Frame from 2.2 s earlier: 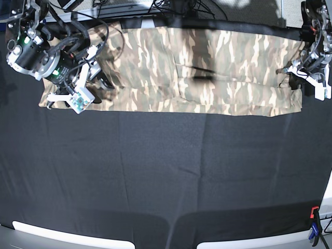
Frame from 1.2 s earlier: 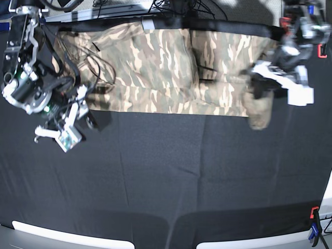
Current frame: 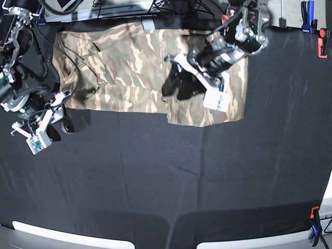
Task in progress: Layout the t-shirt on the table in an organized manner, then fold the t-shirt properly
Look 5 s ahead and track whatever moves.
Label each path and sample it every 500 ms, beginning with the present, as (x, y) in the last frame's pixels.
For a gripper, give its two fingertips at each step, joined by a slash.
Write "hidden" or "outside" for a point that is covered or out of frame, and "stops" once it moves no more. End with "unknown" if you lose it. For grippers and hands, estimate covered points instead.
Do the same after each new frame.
robot's left gripper: (175, 101)/(162, 97) (188, 111)/(176, 108) (174, 111)/(162, 108) (190, 134)/(176, 129) (248, 113)/(235, 110) (271, 89)/(260, 87) (275, 85)/(264, 82) stops
robot's right gripper: (62, 136)/(50, 140) (58, 133)/(46, 138) (58, 130)/(46, 135) (62, 102)/(52, 106) (56, 87)/(47, 90) (50, 72)/(41, 75) (50, 72)/(41, 74) (50, 72)/(41, 74) (50, 72)/(41, 74) (53, 71)/(39, 75) (56, 67)/(46, 68)

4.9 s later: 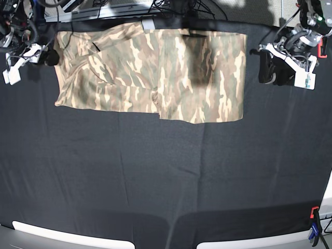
camouflage t-shirt: (152, 74) (152, 74) (152, 74) (152, 74) (153, 74) (153, 74) (155, 74) (147, 75) (162, 75) (182, 76) (191, 77)
robot's right gripper: (56, 66)/(45, 67) (67, 73)/(55, 75) (82, 71)/(70, 74) (78, 71)/(66, 73) (83, 71)/(73, 73) (86, 72)/(76, 74) (88, 79)/(87, 79) (74, 94)/(73, 94) (143, 102)/(142, 102) (219, 109)/(218, 110) (247, 100)/(242, 104)

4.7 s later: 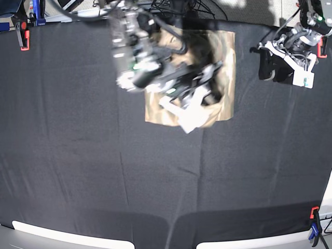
camouflage t-shirt: (190, 77) (192, 78) (194, 79) (194, 79) (194, 79) (194, 79) (198, 78) (205, 76) (203, 76) (202, 76) (202, 80)
robot's left gripper: (274, 81)/(263, 79) (274, 81)/(263, 79) (275, 83)/(264, 81) (257, 91)/(245, 86) (198, 92)/(186, 81) (203, 85)/(196, 79) (241, 68)/(240, 68) (265, 54)/(257, 50) (239, 52)/(233, 48) (231, 39)/(231, 39) (231, 35)/(231, 35)
robot's right gripper: (229, 103)/(228, 104) (275, 97)/(263, 111) (271, 99)/(259, 114) (216, 147)/(199, 159) (110, 140)/(93, 143) (93, 137)/(77, 139) (100, 138)/(85, 142) (105, 138)/(89, 142) (130, 134)/(115, 141) (158, 134)/(158, 134) (157, 132)/(157, 132)

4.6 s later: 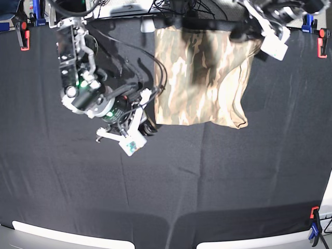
camouflage t-shirt: (202, 76) (202, 81) (201, 85) (202, 96) (202, 101) (204, 100) (205, 95) (204, 88) (203, 84) stops
robot's left gripper: (230, 37)/(230, 37) (232, 35)/(232, 35) (235, 49)/(235, 49) (239, 86)/(239, 86) (238, 93)/(238, 93) (245, 74)/(245, 74) (249, 93)/(249, 93) (232, 108)/(232, 108) (233, 112)/(233, 112) (266, 70)/(266, 70) (264, 15)/(264, 15)
robot's right gripper: (158, 133)/(158, 133) (156, 131)/(156, 131) (156, 138)/(156, 138) (156, 136)/(156, 136) (143, 137)/(143, 137) (161, 126)/(161, 126) (168, 90)/(168, 90) (172, 66)/(172, 66) (134, 91)/(134, 91) (95, 79)/(95, 79) (96, 16)/(96, 16)

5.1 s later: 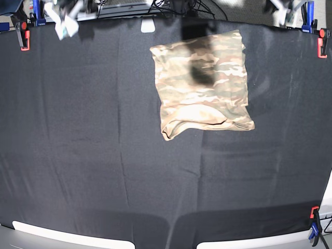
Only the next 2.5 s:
robot's left gripper: (267, 9)/(267, 9) outside outside outside/(225, 1) outside outside
robot's right gripper: (96, 8)/(96, 8) outside (113, 6)/(113, 6) (123, 1)/(123, 1) stops

